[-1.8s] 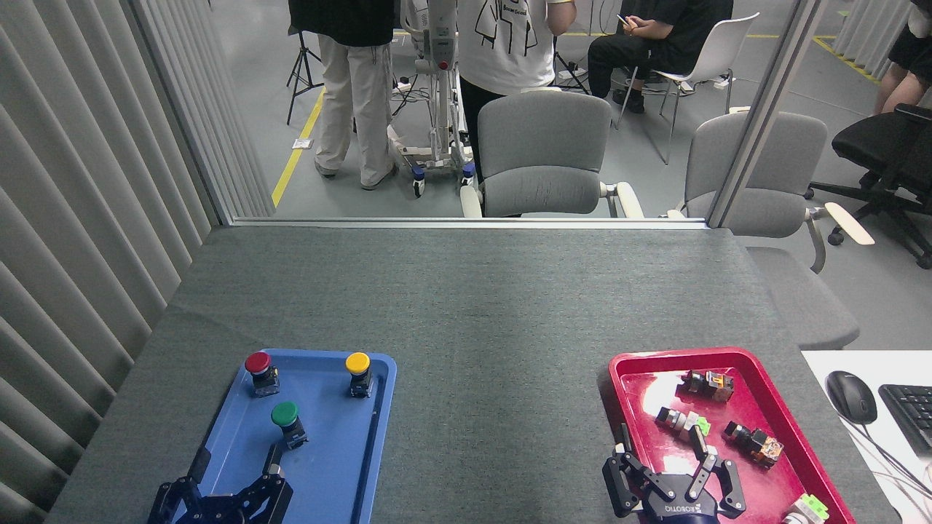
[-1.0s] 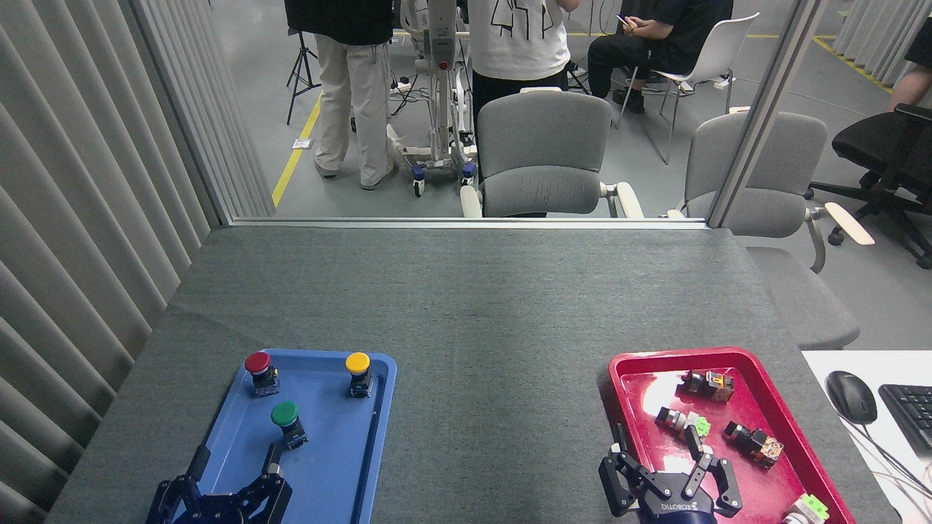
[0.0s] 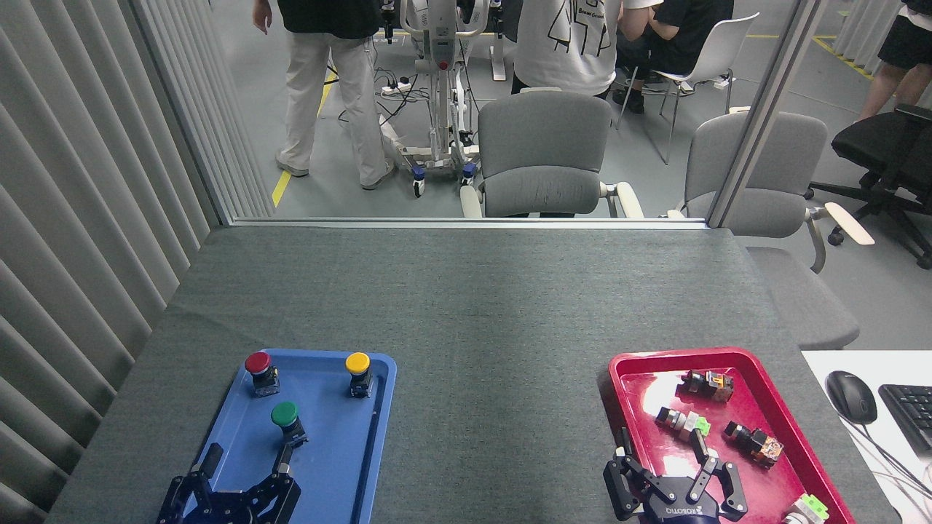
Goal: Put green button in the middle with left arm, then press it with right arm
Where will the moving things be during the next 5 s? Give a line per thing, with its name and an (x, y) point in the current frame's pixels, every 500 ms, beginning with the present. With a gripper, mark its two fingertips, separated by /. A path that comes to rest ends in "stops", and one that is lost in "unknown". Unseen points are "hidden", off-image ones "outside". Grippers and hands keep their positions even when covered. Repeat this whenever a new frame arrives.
green push button: (290, 424) (290, 424) (290, 424) (290, 424) (290, 424) (290, 424) (292, 424) (308, 413) (473, 407) (523, 434) (520, 442)
robot's left gripper: (219, 442)/(283, 441) (217, 442)/(281, 441) (220, 445)/(283, 445) (254, 443)/(312, 436) (259, 437)/(317, 426) (271, 427)/(322, 417) (292, 414)/(304, 412) (309, 400)/(309, 400) (489, 396)/(489, 396) (534, 424)/(543, 431) (518, 420)/(560, 457)
robot's right gripper: (689, 430)/(623, 430) (690, 429)/(624, 429) (686, 430)/(621, 429) (690, 430)/(624, 429) (687, 430)/(622, 429) (680, 425)/(615, 424) (680, 422)/(615, 422) (680, 420)/(615, 420) (679, 418)/(614, 418) (678, 419)/(614, 419) (672, 420)/(609, 419)

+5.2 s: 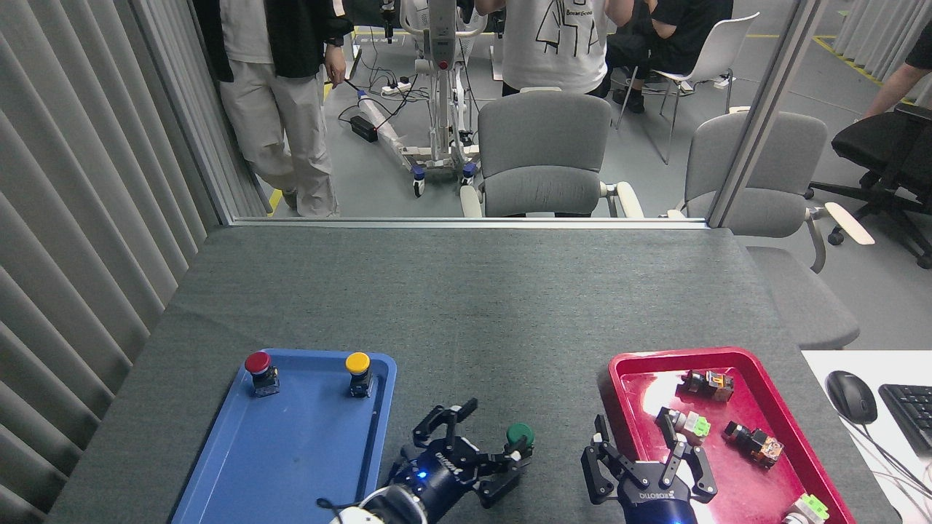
robot's left gripper: (486, 400)/(531, 433) (247, 421)/(311, 431) (193, 451)/(261, 451) (194, 454)/(260, 456) (194, 456)/(260, 458) (194, 459)/(260, 461) (194, 461)/(259, 462) (192, 451)/(258, 450) (194, 438)/(258, 432) (199, 433)/(262, 428) (201, 431)/(263, 426)
robot's right gripper: (654, 412)/(609, 412) (558, 393)/(558, 393) (521, 404)/(521, 404) (512, 429)/(511, 429) (513, 430)/(512, 430) (550, 374)/(532, 376) (658, 402)/(590, 401) (667, 420)/(599, 418) (662, 421)/(595, 421) (660, 427)/(593, 427) (657, 431)/(591, 430)

